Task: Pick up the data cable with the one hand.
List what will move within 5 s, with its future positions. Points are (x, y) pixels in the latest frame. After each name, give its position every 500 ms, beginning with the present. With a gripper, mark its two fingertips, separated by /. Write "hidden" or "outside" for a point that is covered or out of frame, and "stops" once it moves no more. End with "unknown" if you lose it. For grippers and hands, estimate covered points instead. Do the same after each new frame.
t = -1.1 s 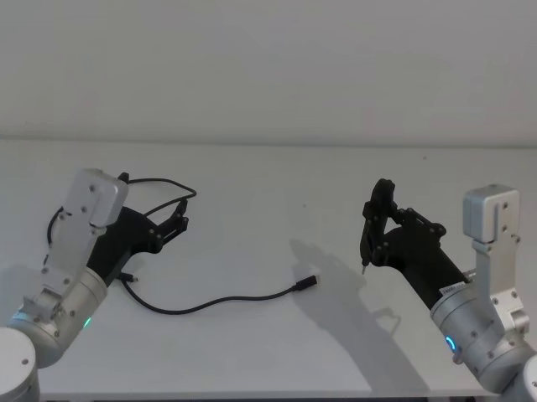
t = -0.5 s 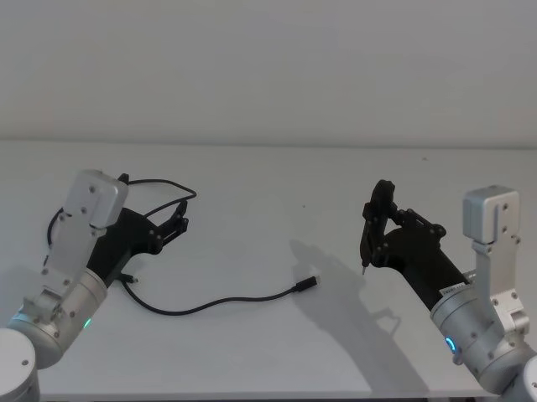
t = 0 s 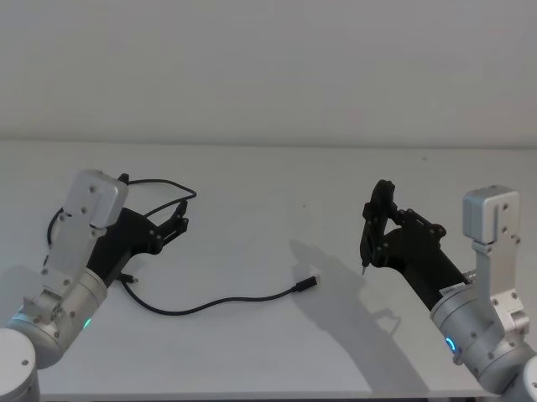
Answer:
left gripper: (126, 175)/(184, 201) (136, 178)/(191, 206) (152, 189)/(202, 224) (162, 204)/(200, 246) (181, 225)/(208, 272) (201, 247)/(222, 293) (213, 253)/(234, 298) (221, 257)/(241, 301) (228, 262)/(248, 308) (232, 267)/(251, 312) (232, 270)/(252, 316)

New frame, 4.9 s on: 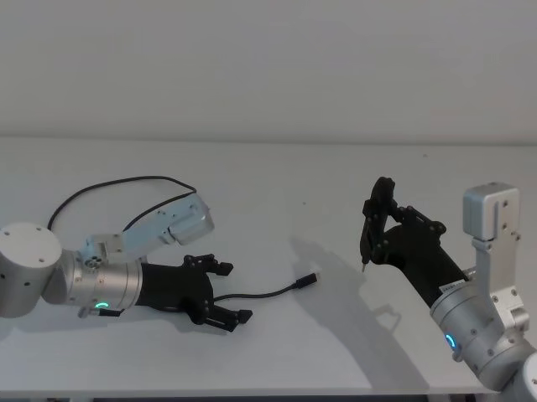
black test pen: (375, 220) (375, 222) (375, 222) (375, 222) (375, 222) (375, 203) (369, 183) (360, 180) (353, 182) stops
left gripper: (232, 269)/(252, 315) (232, 275)/(251, 320) (236, 284)/(247, 311) (237, 292)/(241, 301) (237, 294)/(239, 299) (242, 284)/(243, 290) (243, 274)/(244, 281) (243, 271)/(244, 278) stops
right gripper: (369, 205)/(388, 202) (369, 209)/(388, 205) (369, 209)/(388, 205) (369, 209)/(388, 205) (369, 209)/(388, 205) (369, 188)/(388, 186) (364, 167)/(384, 168) (356, 164)/(376, 166) (350, 166)/(370, 167) stops

